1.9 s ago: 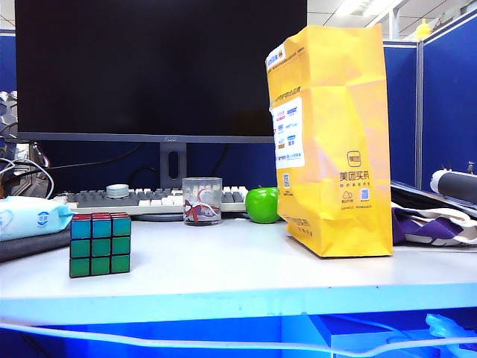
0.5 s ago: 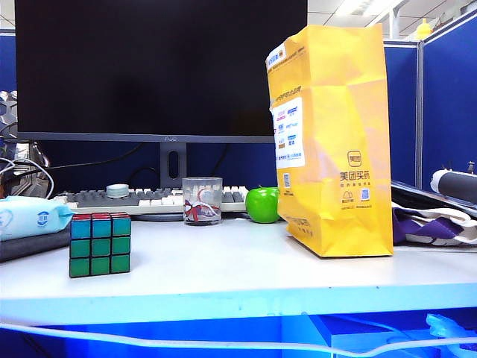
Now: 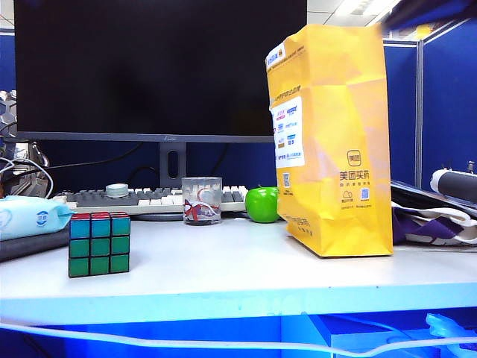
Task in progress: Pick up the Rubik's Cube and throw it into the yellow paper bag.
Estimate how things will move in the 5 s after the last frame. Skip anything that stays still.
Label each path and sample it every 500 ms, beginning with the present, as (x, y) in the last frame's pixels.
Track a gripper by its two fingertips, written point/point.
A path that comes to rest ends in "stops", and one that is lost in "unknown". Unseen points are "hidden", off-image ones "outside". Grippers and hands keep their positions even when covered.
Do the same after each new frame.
Rubik's Cube: (100, 245) (100, 245) (100, 245) (100, 245) (100, 244) (95, 232) (51, 236) (30, 233) (82, 185) (187, 186) (239, 211)
robot's left gripper: (41, 4)/(43, 2) (44, 96)/(44, 95) (49, 165)/(47, 165) (108, 166)/(108, 175) (112, 215)/(108, 232) (118, 228)/(120, 247) (86, 231)/(82, 252) (49, 228)/(42, 240) (91, 174)/(91, 177) (170, 57)/(172, 57) (211, 0)/(212, 0)
robot's right gripper: (397, 19)/(397, 19) (342, 65)/(342, 65) (339, 62)/(339, 62) (337, 54)/(337, 54) (332, 35)/(332, 35) (332, 33)/(332, 33) (331, 33)/(331, 33) (328, 28)/(328, 28) (328, 28)/(328, 28) (328, 29)/(328, 29) (330, 36)/(330, 36)

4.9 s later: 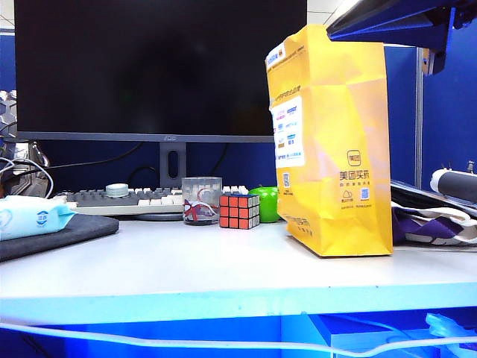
Rubik's Cube: (239, 211) (239, 211) (239, 211) (239, 211) (239, 211) (239, 211) (239, 211) (238, 212) (233, 216) (221, 221) (202, 225)
robot's left gripper: outside (220, 64)/(237, 62) (218, 124)/(214, 144) (243, 129)/(239, 153) (247, 151)/(243, 176) (253, 162)/(257, 184) (257, 179)/(257, 181) (255, 200)/(255, 202) (249, 207)/(249, 208) (242, 208)/(243, 209) (226, 213)/(226, 213)
robot's right gripper: (330, 36)/(330, 36) (334, 51)/(334, 51) (343, 65)/(343, 65) (337, 57)/(337, 57) (336, 54)/(336, 54) (335, 53)/(335, 53) (335, 53)/(335, 53) (335, 55)/(335, 55) (328, 52)/(328, 52) (318, 46)/(318, 46) (307, 41)/(307, 41)

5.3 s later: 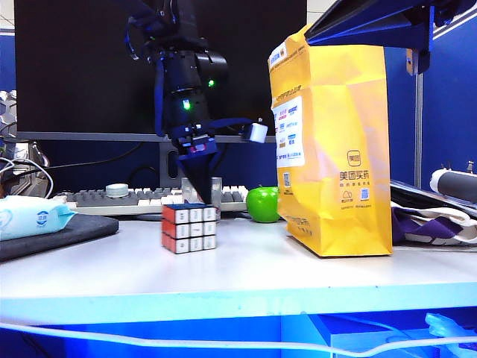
Rubik's Cube: (189, 228) (169, 228) (168, 228) (168, 228) (168, 228) (168, 228) (168, 228) (168, 228) (171, 228) (175, 226) (182, 190)
robot's left gripper: (212, 213)/(212, 213) (196, 139)/(197, 140) (181, 113)/(192, 110) (165, 128)/(210, 116) (154, 178)/(201, 173) (157, 182)/(204, 176) (163, 184)/(211, 176) (152, 220)/(199, 223) (158, 219)/(205, 221) (165, 220)/(194, 221) (172, 190)/(199, 189)
robot's right gripper: (308, 41)/(308, 41) (305, 35)/(305, 35) (303, 29)/(303, 29) (301, 23)/(301, 23) (300, 22)/(300, 22) (302, 50)/(302, 50) (309, 92)/(309, 92) (305, 89)/(305, 89) (303, 85)/(303, 85) stops

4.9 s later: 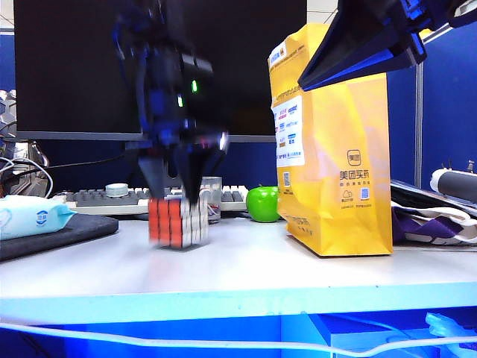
Rubik's Cube: (178, 222) (190, 100) (197, 13) hidden (293, 0) (304, 4) (310, 12) hidden hidden hidden hidden
yellow paper bag: (332, 140) (332, 140) (332, 140) (332, 140) (332, 140) (332, 140) (330, 140) (316, 142) (310, 144) stops
robot's left gripper: (168, 216)/(196, 217) (171, 98)/(198, 93) outside outside outside outside (299, 16)/outside (292, 28)/outside outside outside outside
robot's right gripper: (302, 85)/(302, 85) (299, 74)/(299, 74) outside outside outside outside outside outside outside outside outside

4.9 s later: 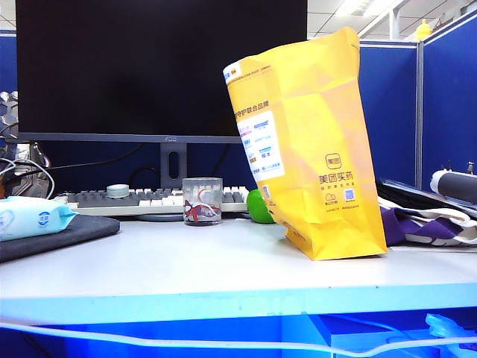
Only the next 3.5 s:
robot's left gripper: outside outside outside/(17, 10) outside/(17, 13) outside outside outside outside
robot's right gripper: outside outside (435, 9)/(435, 9) (436, 36)/(436, 36) outside outside outside outside

